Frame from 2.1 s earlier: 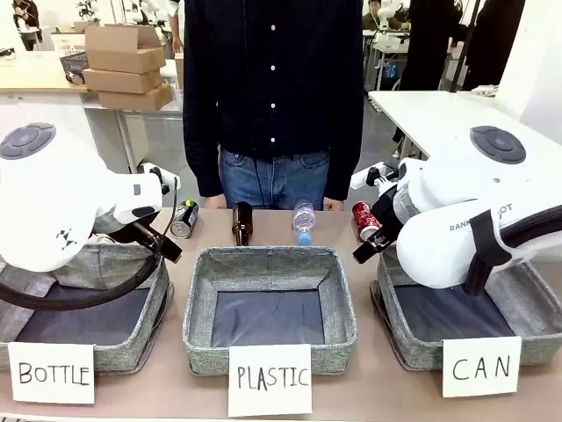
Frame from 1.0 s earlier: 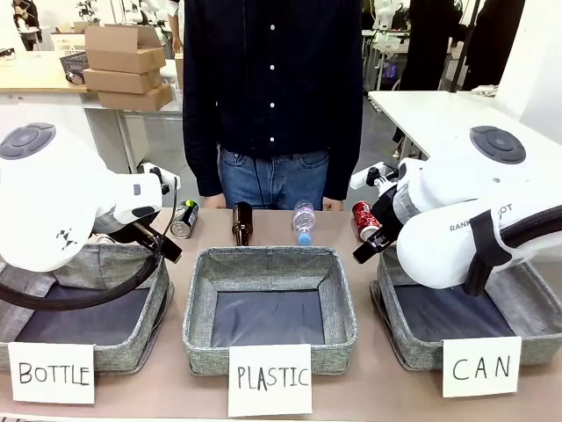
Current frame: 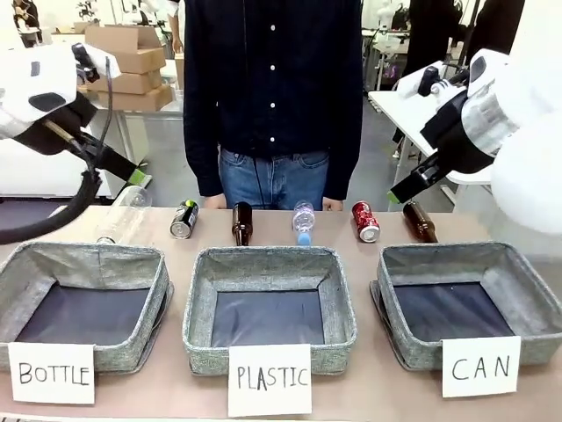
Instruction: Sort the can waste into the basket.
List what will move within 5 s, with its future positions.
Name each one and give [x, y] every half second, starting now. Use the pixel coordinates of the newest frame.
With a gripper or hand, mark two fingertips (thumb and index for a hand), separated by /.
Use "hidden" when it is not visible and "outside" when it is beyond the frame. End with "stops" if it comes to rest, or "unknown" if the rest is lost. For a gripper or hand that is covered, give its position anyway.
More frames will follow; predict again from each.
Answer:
large clear plastic bottle: [125, 216] [125, 216] [125, 216] [125, 216] [175, 134] [253, 7] [271, 172] [275, 304] [271, 316] stops
hand on the left: [224, 212]/[216, 221] [224, 212]/[216, 221] [186, 196]/[167, 198] [149, 191]/[116, 189] [196, 126]/[164, 126] [262, 3]/[243, 3] [273, 158]/[255, 173] [276, 240]/[260, 260] [258, 222]/[247, 238] [236, 217]/[226, 229] [213, 212]/[205, 221]
hand on the right: [325, 213]/[332, 221] [325, 213]/[332, 221] [324, 213]/[331, 221] [324, 212]/[331, 220] [323, 212]/[330, 220] [321, 211]/[328, 219] [328, 209]/[334, 217] [332, 209]/[338, 217] [327, 210]/[333, 218] [319, 210]/[326, 218] [311, 210]/[318, 218]
robot's left gripper: [139, 178]/[107, 157] [19, 121]/[39, 134] outside/[34, 135] outside/[18, 133] stops
robot's right gripper: [425, 171]/[390, 193] [528, 170]/[525, 147] [556, 184]/outside [556, 185]/outside [539, 182]/[536, 149] [427, 166]/[392, 163] [420, 192]/[384, 192] [404, 192]/[371, 196] [375, 207]/[345, 212] [378, 218]/[348, 223] [375, 221]/[354, 225]

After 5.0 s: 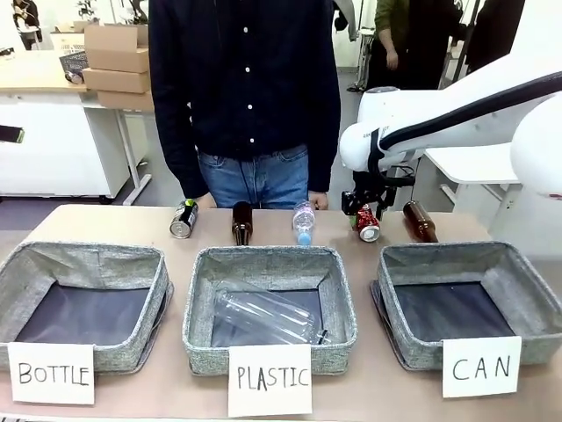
brown glass bottle: [242, 224] [242, 224] [243, 224] [251, 104] [244, 6] [188, 99] [89, 309] [97, 311] stops
dented red can: [366, 222] [369, 222] [371, 222] [375, 221] [380, 221] [382, 222] stops
hand on the left: [213, 212]/[205, 221] [232, 204]/[223, 210] [255, 222]/[238, 229] [262, 109]/[243, 107] [254, 10]/[237, 8] [206, 95]/[178, 103] [115, 302]/[65, 311] [163, 253]/[129, 263] [222, 201]/[213, 208] [208, 210]/[199, 219] [212, 211]/[203, 220]
hand on the right: [311, 210]/[318, 218] [316, 212]/[323, 220] [320, 210]/[327, 218] [320, 211]/[327, 219] [319, 212]/[326, 220] [320, 212]/[327, 219] [322, 208]/[329, 214] [318, 209]/[325, 216] [311, 209]/[318, 217] stops
robot's right gripper: [375, 221]/[354, 225] [375, 223]/[357, 226] [377, 219]/[359, 222] [425, 188]/[405, 190] [395, 210]/[375, 212] [389, 202]/[363, 206] [391, 207]/[364, 210] [393, 222]/[365, 225] [390, 223]/[367, 225] [382, 226]/[374, 227] [384, 226]/[372, 227]

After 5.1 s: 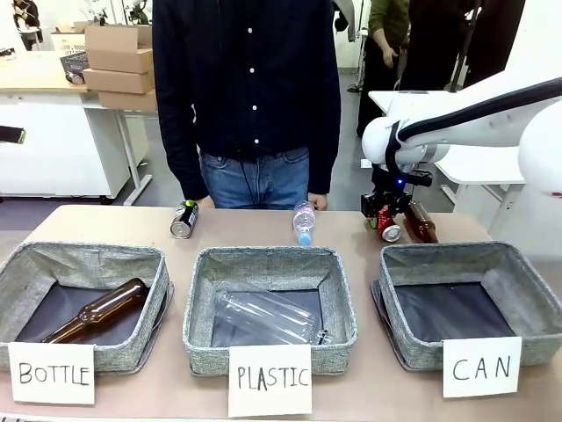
small plastic bottle with blue cap: [304, 222] [304, 222] [298, 197] [292, 39] [288, 119] [288, 255] [295, 289] stops
dented red can: [385, 222] [400, 193] [481, 233] [495, 269] [476, 292] [460, 309] stops
hand on the left: [212, 211]/[204, 220] [227, 212]/[218, 221] [229, 212]/[220, 221] [231, 212]/[222, 221] [227, 210]/[218, 219] [222, 208]/[214, 217] [220, 210]/[212, 219] [215, 211]/[207, 220] [219, 211]/[211, 220] [225, 211]/[216, 220] [230, 211]/[221, 220]
hand on the right: [310, 210]/[317, 217] [299, 178]/[303, 185] [287, 187]/[307, 193] [282, 44]/[299, 39] [279, 123]/[292, 126] [276, 255]/[289, 269] [297, 207]/[302, 216] [313, 205]/[318, 211] [317, 208]/[323, 214] [319, 208]/[326, 214] [338, 206]/[348, 211]
robot's right gripper: [385, 226]/[372, 227] [392, 198]/[379, 200] [472, 226]/[465, 232] [485, 279]/[476, 285] [479, 269]/[465, 280] [480, 264]/[462, 276] [448, 225]/[443, 208] [462, 159]/[492, 123] [461, 173]/[487, 139] stops

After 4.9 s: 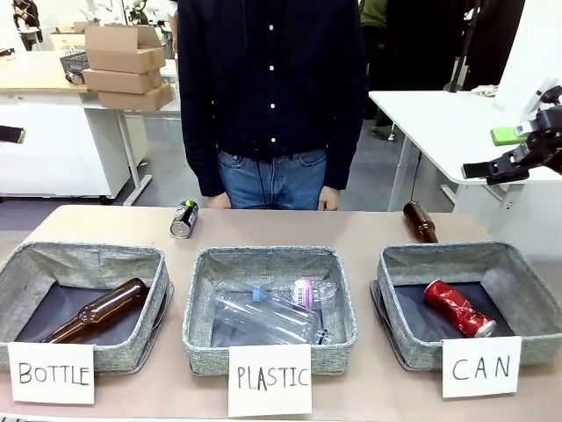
black and green can: [184, 219] [184, 219] [184, 219] [184, 219] [184, 219] [184, 219] [184, 219] [184, 219] [188, 219] [186, 219] [184, 206]
brown glass bottle: [421, 223] [421, 223] [389, 171] [358, 118] [326, 65] [295, 12] stops
hand on the right: [321, 208]/[328, 214] [406, 198]/[428, 201] [376, 150]/[393, 155] [346, 102]/[357, 109] [316, 55]/[322, 64] [286, 7]/[287, 18] stops
robot's left gripper: outside/[22, 134] [96, 97]/[89, 111] [182, 127]/[154, 125] [182, 127]/[154, 125] [188, 138]/[159, 130] [205, 170]/[174, 170] [208, 202]/[178, 201] [206, 219]/[178, 218] [199, 219]/[185, 218] [196, 218]/[184, 218] [194, 202]/[182, 202]

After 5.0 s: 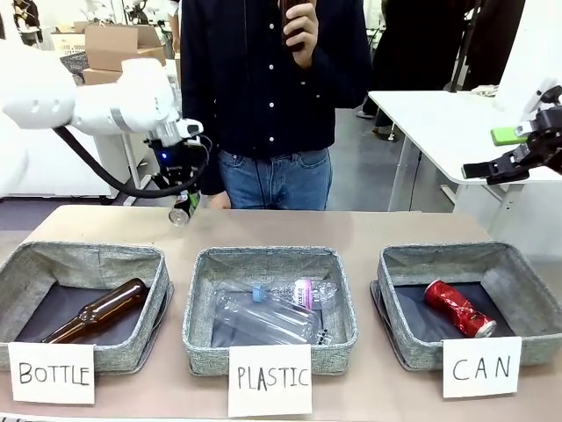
black and green can: [184, 206] [137, 151] [123, 164] [219, 181] [332, 206] [445, 232] [440, 259] [430, 297] [428, 305] stops
hand on the left: [229, 210]/[220, 219] [230, 210]/[221, 219] [229, 210]/[220, 219] [230, 210]/[221, 219] [230, 210]/[222, 219] [231, 211]/[222, 220] [231, 211]/[222, 220] [232, 211]/[223, 220] [232, 210]/[223, 219] [232, 209]/[223, 217] [242, 189]/[233, 199]
robot's left gripper: [194, 202]/[182, 202] [150, 147]/[142, 149] [138, 158]/[132, 159] [233, 146]/[230, 145] [414, 210]/[413, 199] [459, 239]/[457, 225] [456, 263]/[451, 237] [464, 259]/[459, 236] [457, 257]/[452, 231] [374, 190]/[369, 180] [247, 109]/[242, 121]
robot's right gripper: [464, 173]/[491, 138] [464, 172]/[491, 138] [464, 172]/[490, 138] [502, 164]/[525, 134] outside outside outside outside outside outside [486, 152]/[504, 122]

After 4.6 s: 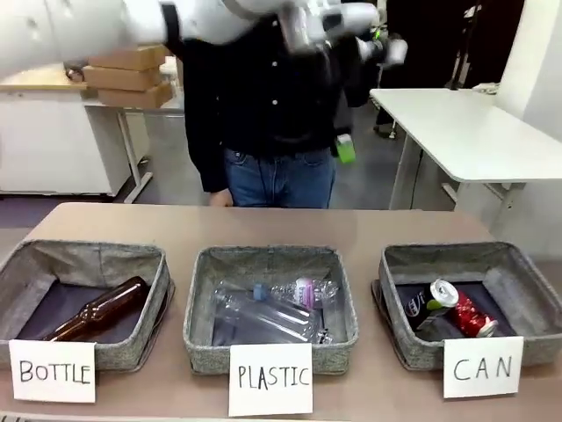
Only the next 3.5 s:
brown glass bottle: hidden hidden [292, 13] [260, 42] [228, 72] [112, 230] [59, 310] [60, 312]
hand on the left: [232, 208]/[223, 217] [244, 185]/[236, 195] [256, 161]/[249, 172] [248, 128]/[230, 125] [240, 95]/[211, 78] [124, 233]/[95, 222] [111, 244]/[82, 237] [186, 209]/[169, 211]
hand on the right: outside outside [283, 8]/[283, 18] [302, 99]/[305, 106] [321, 189]/[327, 194] [323, 205]/[327, 210] [321, 206]/[326, 210] [314, 207]/[321, 212]
robot's left gripper: [350, 169]/[345, 163] [213, 101]/[212, 118] [107, 111]/[124, 141] [129, 102]/[142, 130] stops
robot's right gripper: outside [474, 152]/[490, 122] [452, 135]/[458, 105] [457, 139]/[466, 107] stops

